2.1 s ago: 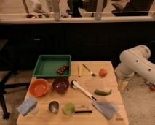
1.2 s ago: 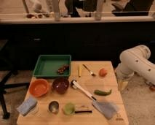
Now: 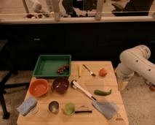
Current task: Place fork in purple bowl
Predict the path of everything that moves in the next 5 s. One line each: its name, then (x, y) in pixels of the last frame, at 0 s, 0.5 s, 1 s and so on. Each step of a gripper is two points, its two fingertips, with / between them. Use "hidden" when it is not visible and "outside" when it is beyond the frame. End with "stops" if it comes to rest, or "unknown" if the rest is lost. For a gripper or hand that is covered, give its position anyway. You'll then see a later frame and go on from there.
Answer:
robot's right gripper: (119, 90)/(114, 72) (119, 90)/(114, 72) (119, 90)/(114, 72) (111, 87)/(109, 70) (102, 83)/(106, 69) (97, 82)/(103, 68) (96, 81)/(102, 68) (95, 82)/(101, 69) (92, 81)/(100, 69) (89, 79)/(97, 69) (86, 79)/(95, 69)

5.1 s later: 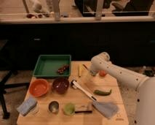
metal fork: (90, 71) (90, 71) (90, 71) (90, 71) (90, 71) (88, 72) (87, 73) (86, 72) (86, 71) (86, 69) (84, 68)
yellow banana: (80, 71) (80, 71) (80, 71) (80, 71) (80, 71) (79, 71) (79, 71) (78, 71) (77, 72) (76, 72) (76, 72)
robot's right gripper: (86, 79)/(94, 70) (86, 80)/(94, 71) (88, 80)/(96, 72) (87, 80)/(95, 72) (89, 78)/(93, 75) (91, 77)/(92, 76) (91, 77)/(92, 76) (90, 73)/(91, 73) (89, 72)/(90, 71) (89, 68)/(89, 67) (87, 65)/(88, 65)

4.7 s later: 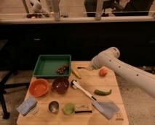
metal fork: (85, 68) (83, 67) (76, 70) (73, 72) (72, 72) (69, 72) (64, 73) (61, 77) (58, 78) (56, 79) (55, 80)
robot's right gripper: (88, 67)/(89, 66) (87, 65)/(87, 65) (82, 69)/(82, 68) (78, 71)/(79, 70) (78, 71)/(79, 70) (75, 70)/(75, 69) (70, 71)/(70, 70) (69, 75)/(69, 74) (64, 77)/(65, 76) stops

